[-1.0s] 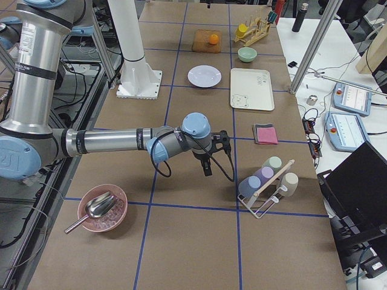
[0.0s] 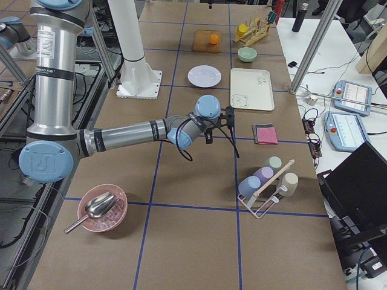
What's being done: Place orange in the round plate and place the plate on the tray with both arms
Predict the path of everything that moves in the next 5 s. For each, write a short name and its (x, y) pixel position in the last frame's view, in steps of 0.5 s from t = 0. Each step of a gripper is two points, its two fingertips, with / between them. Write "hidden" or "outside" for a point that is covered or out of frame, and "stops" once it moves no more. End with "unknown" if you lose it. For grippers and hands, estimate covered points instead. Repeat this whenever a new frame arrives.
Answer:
orange: (213, 39) (213, 39) (213, 39) (213, 39) (213, 39) (213, 39) (216, 43) (214, 52) (207, 62) (206, 66) (205, 70)
left gripper: (207, 143)/(211, 143) (203, 120)/(207, 119) (199, 97)/(202, 96) (196, 85)/(199, 82) (195, 84)/(196, 80) (195, 83)/(196, 80) (197, 83)/(198, 79) (200, 84)/(201, 80) (203, 84)/(204, 80) (202, 83)/(203, 80) (200, 83)/(200, 80)
right gripper: (210, 9)/(210, 7) (212, 18)/(212, 16) (214, 27)/(214, 24) (215, 34)/(215, 31) (216, 40)/(215, 36) (215, 42)/(214, 38) (218, 46)/(216, 42) (217, 54)/(215, 50) (211, 64)/(207, 60) (209, 67)/(206, 63) (209, 69)/(205, 65)

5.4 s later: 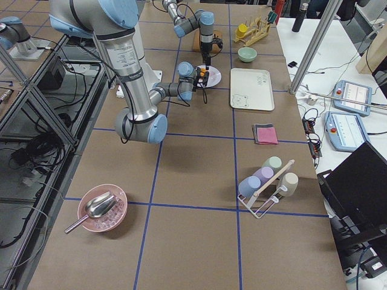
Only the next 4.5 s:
orange: (204, 72) (205, 70) (207, 69) (215, 69) (233, 75) (251, 80) (256, 82) stops
white round plate: (204, 76) (206, 74) (208, 72) (214, 73) (230, 78) (246, 83) (252, 86) stops
left gripper: (198, 82)/(199, 80) (199, 80)/(199, 78) (200, 77)/(200, 75) (205, 76)/(205, 74) (220, 79)/(221, 77) (235, 81)/(236, 79) (237, 86)/(239, 85) (233, 92)/(236, 92) (230, 101)/(233, 101) (236, 128)/(239, 127)
right gripper: (208, 70)/(205, 66) (211, 63)/(209, 59) (215, 55)/(213, 52) (218, 47)/(217, 44) (221, 41)/(220, 39) (224, 35)/(223, 33) (225, 31)/(224, 28) (225, 27)/(224, 25) (225, 22)/(224, 20) (220, 11)/(220, 9)

